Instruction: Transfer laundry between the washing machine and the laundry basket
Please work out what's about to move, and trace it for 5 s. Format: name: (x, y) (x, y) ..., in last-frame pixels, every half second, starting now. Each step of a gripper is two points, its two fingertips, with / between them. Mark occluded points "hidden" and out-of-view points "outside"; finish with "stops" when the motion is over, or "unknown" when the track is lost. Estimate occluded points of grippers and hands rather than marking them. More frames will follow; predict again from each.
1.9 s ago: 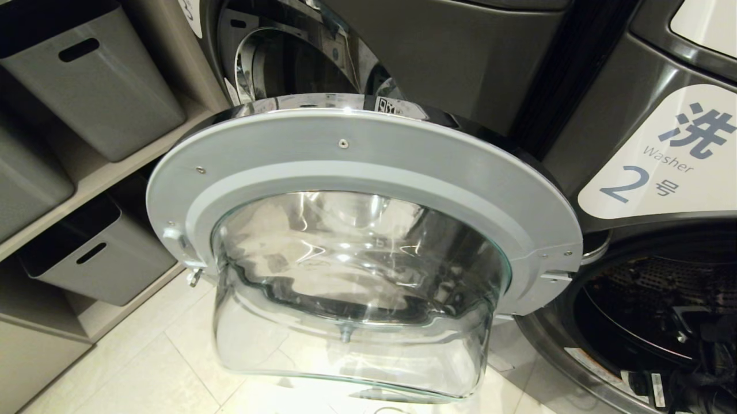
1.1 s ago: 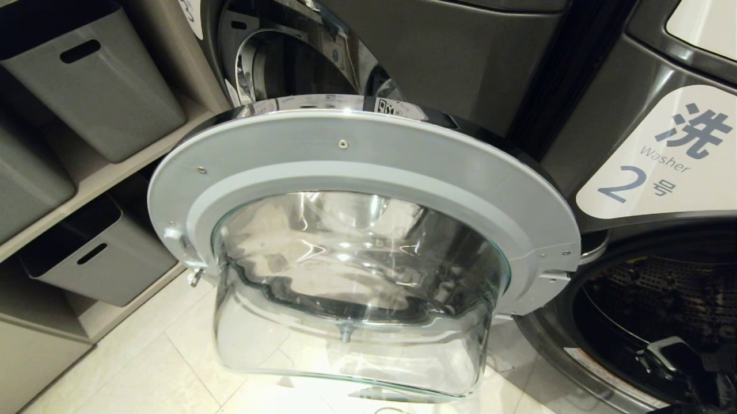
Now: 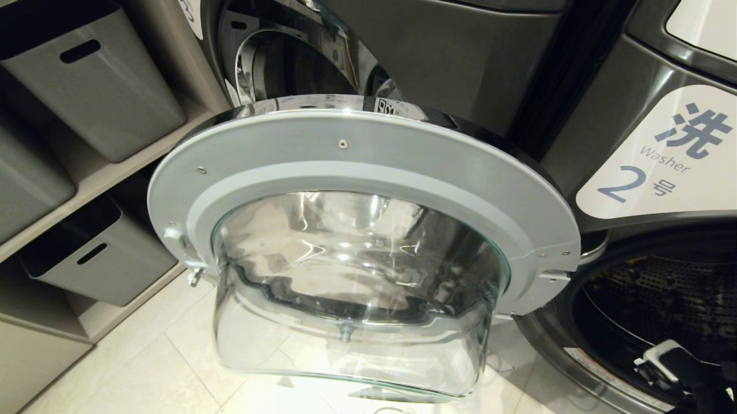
robot's right gripper: outside/(690, 389) (636, 390)/(710, 371) (641, 363)/(717, 387) (640, 340)/(709, 382) (635, 315)/(710, 333) (651, 316)/(728, 301) outside outside outside outside outside

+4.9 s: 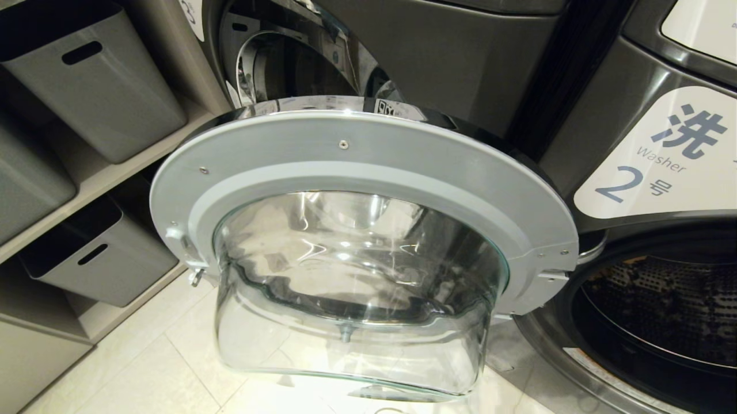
robot's right gripper: outside outside outside outside outside outside outside (702, 412)/outside (664, 397)/outside outside/(728, 371) outside

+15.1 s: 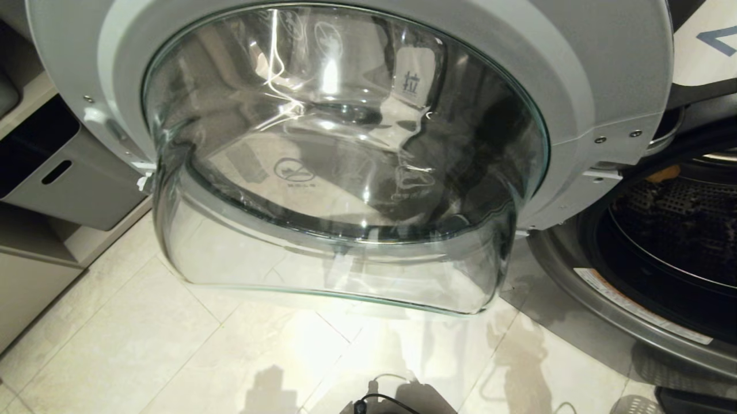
robot's right gripper: outside outside outside outside outside outside outside (609, 314)/(679, 288) (577, 266)/(642, 243) (583, 249)/(651, 236) (595, 233)/(665, 232)

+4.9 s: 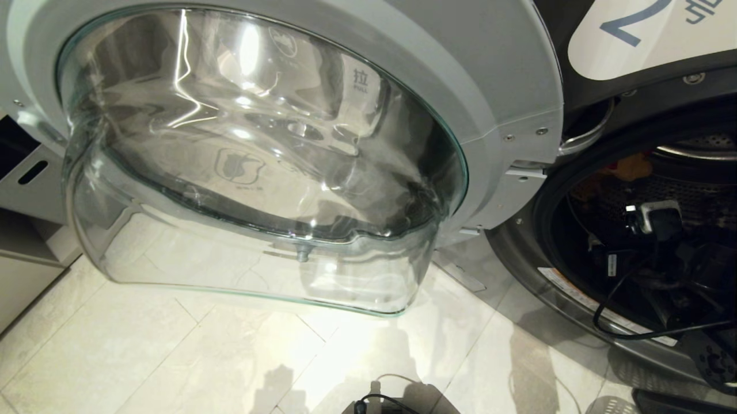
robot's right gripper: (594, 237)/(665, 233) (592, 235)/(661, 238) (586, 219)/(651, 225) (587, 222)/(651, 228) (588, 238)/(653, 239) (588, 250)/(654, 249) (604, 246)/(675, 247) (605, 239)/(675, 243) (605, 224)/(673, 229) (601, 207)/(665, 213) (612, 182)/(676, 190)

